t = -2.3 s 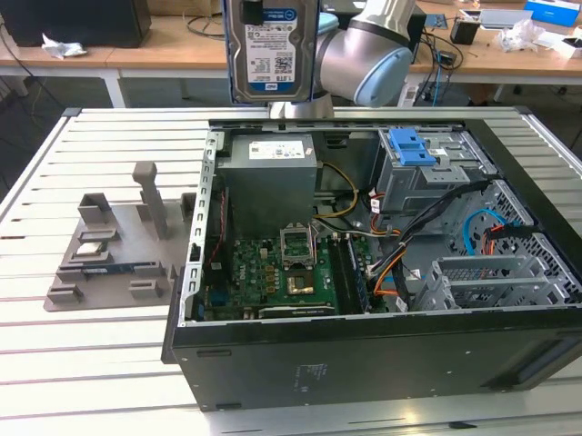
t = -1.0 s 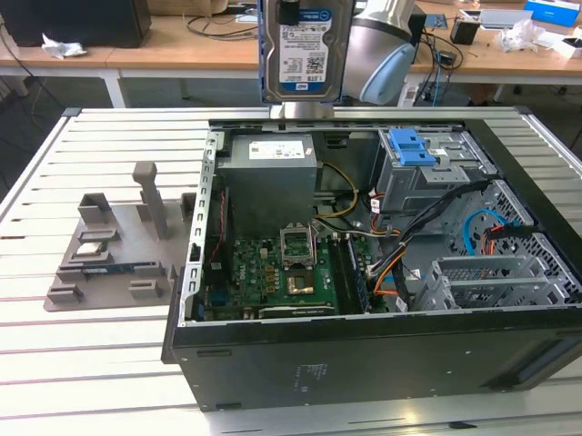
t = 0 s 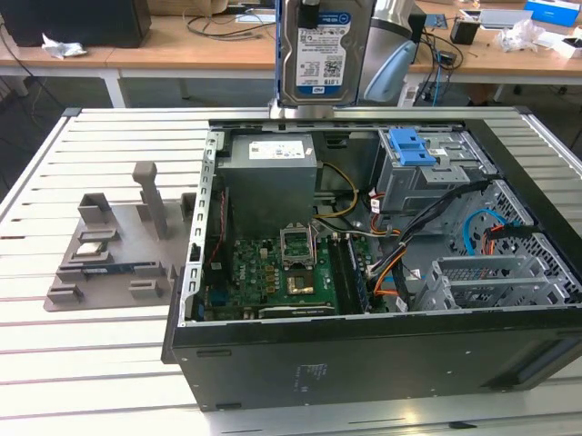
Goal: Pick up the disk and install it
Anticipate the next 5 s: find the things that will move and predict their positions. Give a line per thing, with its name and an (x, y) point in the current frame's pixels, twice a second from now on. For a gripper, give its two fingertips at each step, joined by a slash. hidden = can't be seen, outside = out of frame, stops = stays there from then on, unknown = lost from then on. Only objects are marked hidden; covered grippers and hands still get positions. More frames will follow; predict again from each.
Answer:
hard disk in blue caddy: (322, 42) (328, 44) (333, 46) (339, 48) (345, 50) (350, 51) (354, 53) (358, 54) (360, 55) stops
black two-finger gripper: (307, 27)/(306, 15) (313, 29)/(312, 16) (319, 31)/(318, 18) (325, 33)/(324, 20) (331, 34)/(329, 22) (336, 36)/(335, 23) (341, 38)/(339, 25) (345, 40)/(343, 26) (347, 41)/(345, 27) stops

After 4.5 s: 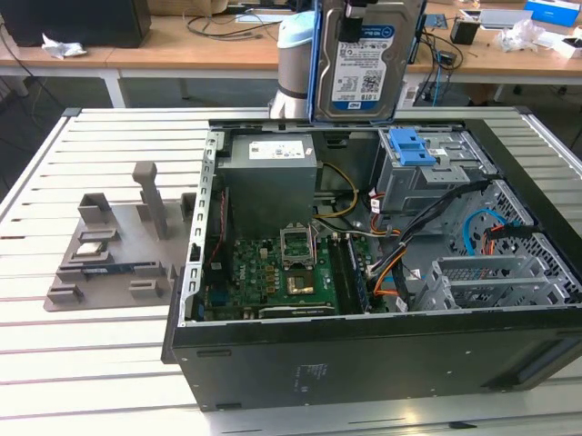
hard disk in blue caddy: (362, 55) (363, 56) (365, 57) (367, 59) (369, 60) (370, 62) (371, 62) (372, 63) (373, 64) stops
black two-finger gripper: (349, 41)/(347, 27) (350, 42)/(349, 28) (352, 43)/(351, 29) (355, 45)/(353, 31) (356, 46)/(354, 32) (357, 47)/(355, 34) (359, 48)/(357, 34) (361, 49)/(358, 35) stops

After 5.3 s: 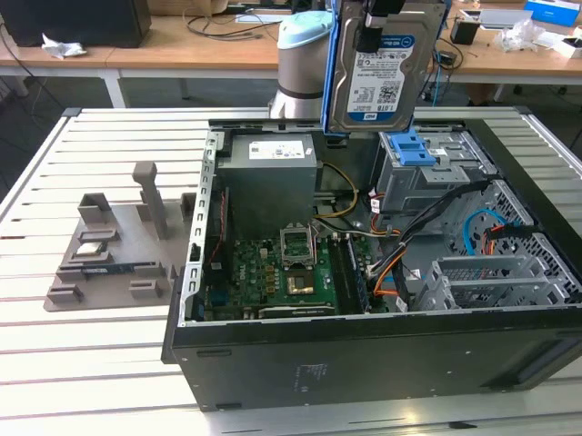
hard disk in blue caddy: (379, 65) (383, 70) (385, 74) (387, 78) (389, 79) (390, 81) (391, 83) (392, 85) (394, 87) (395, 90) (397, 92)
black two-finger gripper: (366, 51)/(364, 37) (369, 55)/(367, 42) (372, 60)/(369, 46) (374, 64)/(371, 49) (374, 65)/(372, 50) (375, 66)/(373, 52) (376, 68)/(374, 54) (377, 70)/(374, 56) (378, 72)/(375, 58) (380, 75)/(376, 61) (381, 79)/(378, 63)

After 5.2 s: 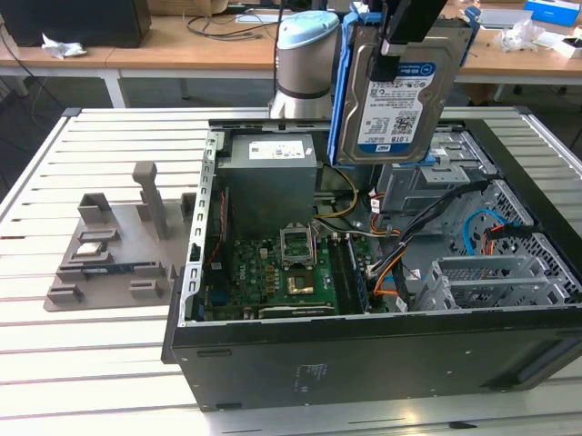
hard disk in blue caddy: (397, 94) (399, 97) (401, 100) (404, 104) (406, 109) (409, 114) (415, 125) (421, 135) (426, 144) (430, 151) (434, 157)
black two-finger gripper: (382, 80)/(378, 64) (383, 83)/(380, 68) (385, 86)/(381, 71) (387, 90)/(384, 74) (390, 95)/(386, 79) (393, 101)/(388, 84) (398, 112)/(394, 95) (403, 123)/(398, 105) (408, 132)/(403, 114) (412, 140)/(407, 121) (415, 146)/(409, 127)

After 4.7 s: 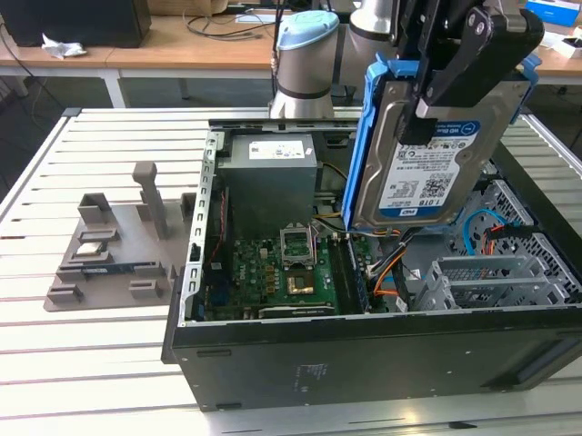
hard disk in blue caddy: (432, 154) (435, 160) (440, 167) (448, 169) (457, 171) (470, 172) (490, 172) (508, 172) (521, 172) (533, 172) (543, 173)
black two-finger gripper: (414, 143)/(408, 124) (416, 149)/(411, 130) (421, 157)/(415, 137) (430, 160)/(423, 140) (439, 163)/(432, 142) (454, 163)/(446, 142) (476, 163)/(467, 143) (496, 164)/(486, 143) (510, 164)/(499, 144) (522, 165)/(510, 144) (533, 165)/(521, 144)

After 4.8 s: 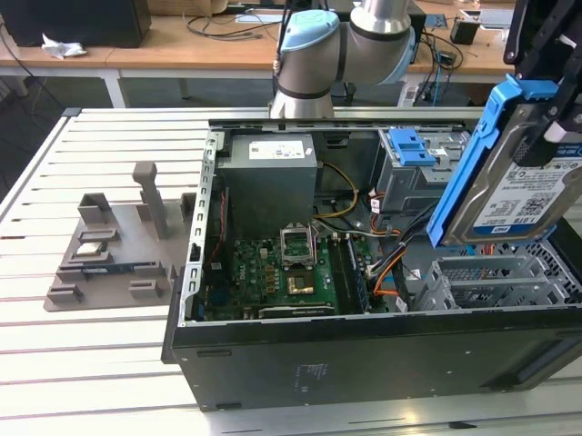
hard disk in blue caddy: (540, 173) (548, 173) (558, 174) (564, 181) (561, 194) (556, 204) (550, 211) (543, 214) stops
black two-finger gripper: (529, 165)/(517, 144) (538, 165)/(526, 144) (549, 167)/(536, 146) (555, 174)/(542, 153) (552, 188)/(539, 166) (548, 198)/(535, 176) (541, 204)/(530, 182) (534, 207)/(522, 185) stops

